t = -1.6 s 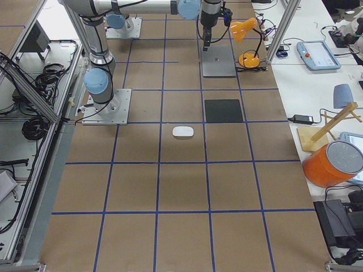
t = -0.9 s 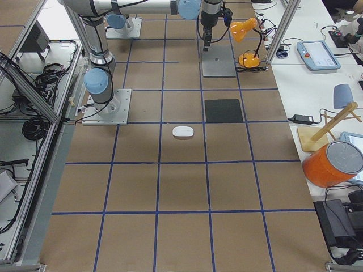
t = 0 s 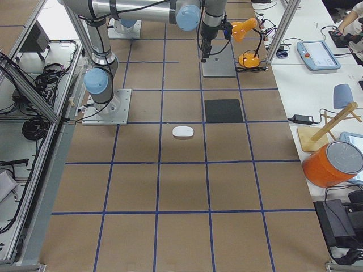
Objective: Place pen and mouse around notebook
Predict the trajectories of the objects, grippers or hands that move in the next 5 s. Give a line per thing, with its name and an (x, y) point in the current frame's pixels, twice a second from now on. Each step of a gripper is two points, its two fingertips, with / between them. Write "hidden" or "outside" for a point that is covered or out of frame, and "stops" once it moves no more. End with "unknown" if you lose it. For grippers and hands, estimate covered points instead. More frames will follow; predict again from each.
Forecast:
white computer mouse: (183, 131) (183, 131) (183, 131) (183, 131) (183, 131) (184, 131) (186, 130) (197, 124) (210, 116) (223, 108) (224, 108)
robot's left gripper: outside outside outside outside outside/(186, 3) (186, 1)/(187, 6) (187, 2)/(188, 7) (187, 4)/(188, 8) (187, 6)/(187, 10) stops
robot's right gripper: (202, 54)/(202, 66) (197, 93)/(195, 106) (185, 119)/(183, 132) (183, 125)/(181, 138) (184, 127)/(184, 140) (184, 129)/(184, 139) (188, 126)/(188, 135) (212, 115)/(213, 124) (227, 104)/(228, 112) (225, 104)/(226, 112) (225, 102)/(226, 113)

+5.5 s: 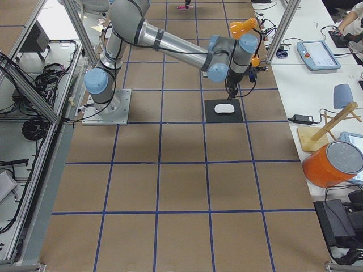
pink pen: (185, 7) hidden hidden hidden hidden (194, 49) (192, 54) (190, 59) stops
robot's left gripper: (189, 5)/(189, 6) outside/(197, 1) (201, 7)/(202, 8) (201, 21)/(203, 22) (199, 35)/(201, 36) (194, 46)/(197, 46) (191, 54)/(193, 54) (190, 56)/(192, 57) (187, 53)/(197, 55) (197, 38)/(207, 42) (204, 20)/(211, 26)
robot's right gripper: (225, 76)/(227, 88) (205, 43)/(207, 54) stops

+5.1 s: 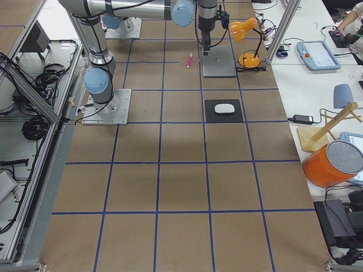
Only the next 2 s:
robot's left gripper: (203, 16)/(210, 22) (198, 1)/(202, 7) outside/(191, 0) outside outside

